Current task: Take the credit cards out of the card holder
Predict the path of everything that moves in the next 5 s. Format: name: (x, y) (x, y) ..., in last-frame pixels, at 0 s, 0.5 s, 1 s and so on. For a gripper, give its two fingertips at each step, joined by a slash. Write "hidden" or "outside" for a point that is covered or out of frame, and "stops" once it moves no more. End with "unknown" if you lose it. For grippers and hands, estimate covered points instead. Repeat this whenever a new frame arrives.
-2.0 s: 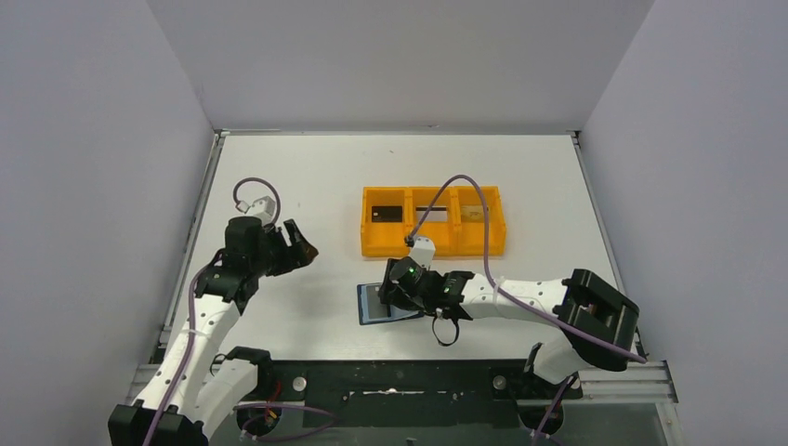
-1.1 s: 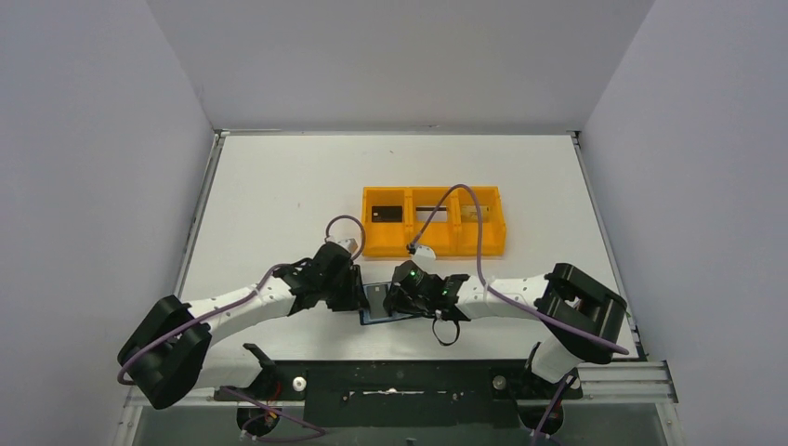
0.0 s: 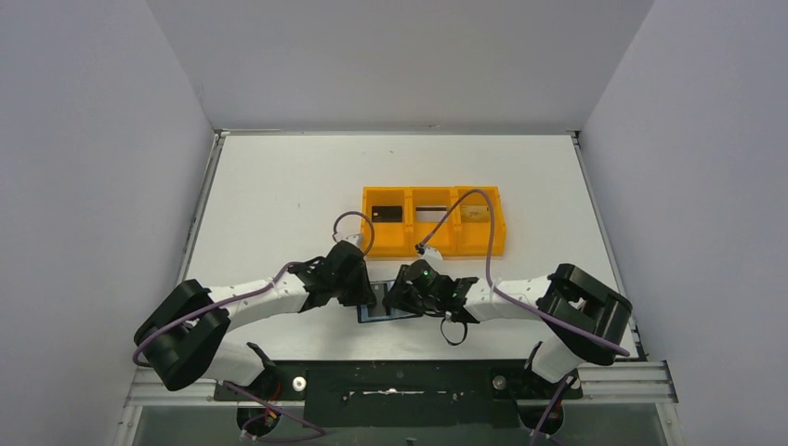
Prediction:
robot's left gripper: (374, 300)/(375, 300) (373, 300)/(373, 300) (368, 302)/(369, 302) (357, 295)/(361, 294) (357, 306)/(363, 305) (361, 305)/(362, 305) (361, 304)/(362, 304) (361, 304)/(362, 304) (361, 304)/(363, 304) (357, 301)/(359, 300) (371, 293)/(378, 292)
robot's right gripper: (385, 300)/(391, 302) (376, 289)/(404, 297) (384, 271)/(404, 280) (375, 290)/(388, 294) (377, 300)/(384, 302) (381, 300)/(381, 300) stops

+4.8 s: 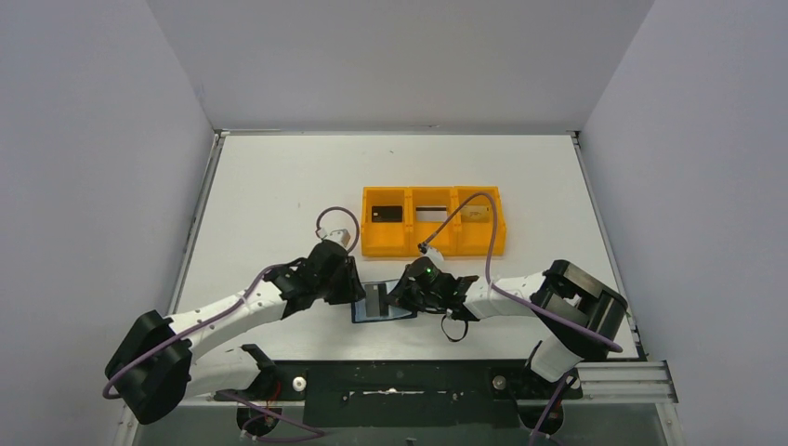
robot's left gripper: (358, 295)/(365, 295) (369, 302)/(375, 301) stops

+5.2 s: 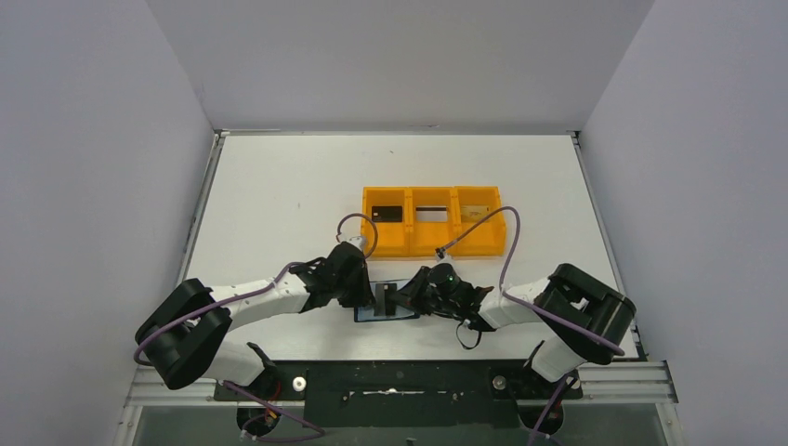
black credit card: (385, 299) (394, 295) (401, 290) (400, 286) (399, 255) (393, 241) hidden hidden hidden hidden hidden
robot's left gripper: (374, 303)/(374, 303) (365, 301)/(368, 301) (339, 294)/(359, 292) (305, 273)/(333, 266) (289, 257)/(322, 251) (276, 253)/(310, 246) (269, 254)/(303, 244) stops
robot's right gripper: (392, 298)/(392, 298) (404, 293)/(404, 293) (406, 288)/(406, 288) (405, 284)/(405, 284) (402, 253)/(402, 253) (388, 236)/(388, 236) (383, 233)/(383, 233) (383, 221)/(383, 221) (384, 217)/(384, 217) (386, 212)/(386, 212) (388, 207)/(388, 206)

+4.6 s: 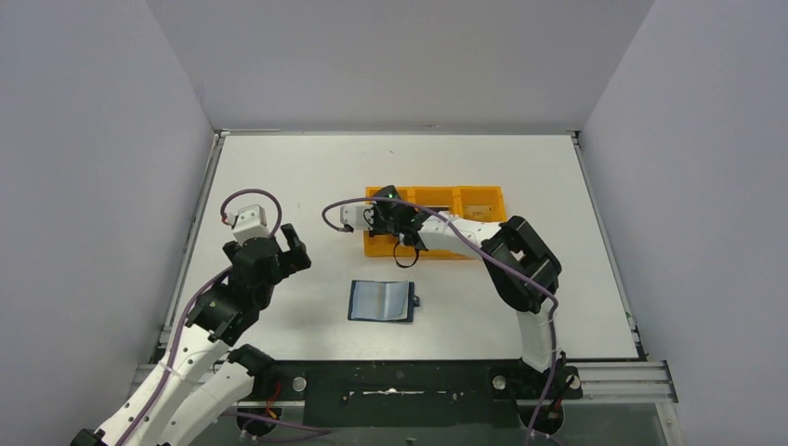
robot's right gripper: (387, 212)/(387, 212) (388, 206)/(388, 205) (389, 213)/(389, 211) (390, 217)/(390, 211) (389, 213)/(392, 201) (386, 198)/(410, 183) (395, 247)/(419, 248) (367, 282)/(389, 282) (359, 291)/(383, 289) (360, 296)/(375, 294) (367, 299)/(374, 299)

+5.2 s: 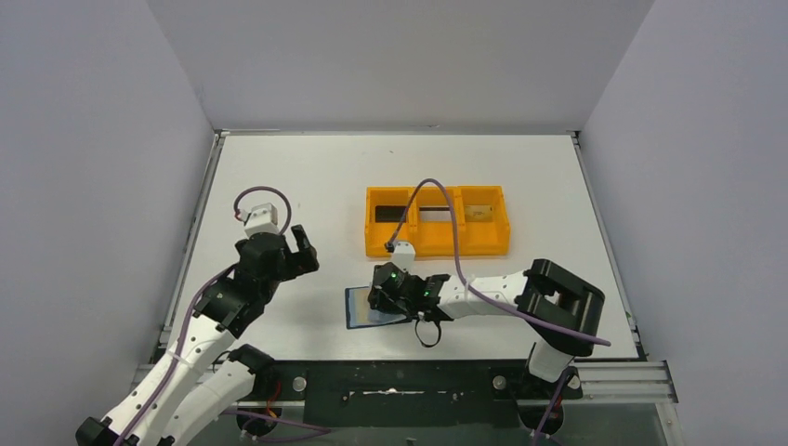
robot's left gripper: (280, 257)/(313, 250) (340, 291)/(360, 286) (364, 306)/(383, 303) (374, 310)/(384, 309) (383, 310)/(390, 309) (404, 302)/(413, 303) (392, 290)/(404, 291) (316, 287)/(329, 280) (303, 290)/(316, 283) (305, 291)/(318, 284) (319, 289)/(332, 283)
robot's right gripper: (370, 298)/(377, 298) (376, 297)/(382, 298) (381, 298)/(386, 300) (381, 296)/(387, 299) (383, 290)/(396, 297) (411, 277)/(432, 289) (417, 279)/(431, 286) (368, 287)/(386, 288) (363, 301)/(378, 300) (370, 300)/(372, 299) (379, 299)/(380, 299)

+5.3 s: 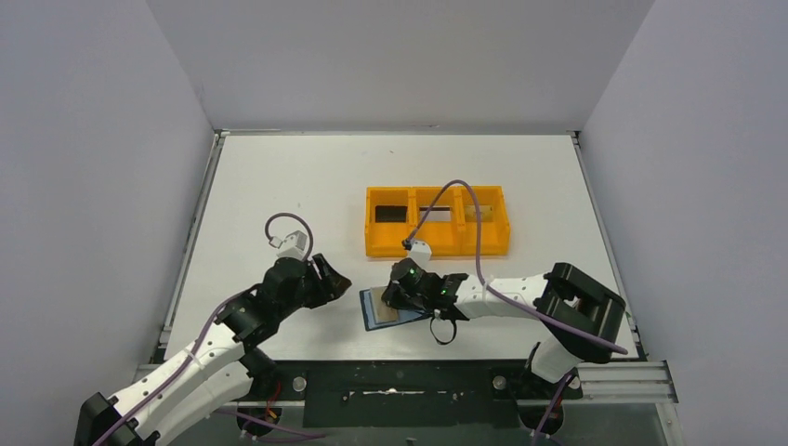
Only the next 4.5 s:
robot's left gripper: (336, 286)/(349, 282) (364, 293)/(376, 290) (379, 302)/(384, 300) (383, 305)/(384, 305) (395, 300)/(400, 300) (402, 305)/(411, 305) (403, 309)/(414, 309) (378, 300)/(390, 299) (375, 297)/(388, 295) (383, 302)/(395, 301)
robot's right gripper: (383, 297)/(383, 297) (383, 298)/(383, 298) (385, 297)/(386, 297) (389, 295)/(395, 297) (411, 286)/(421, 291) (423, 285)/(434, 291) (424, 286)/(435, 291) (414, 296)/(423, 299) (411, 304)/(418, 306) (413, 307)/(420, 309)

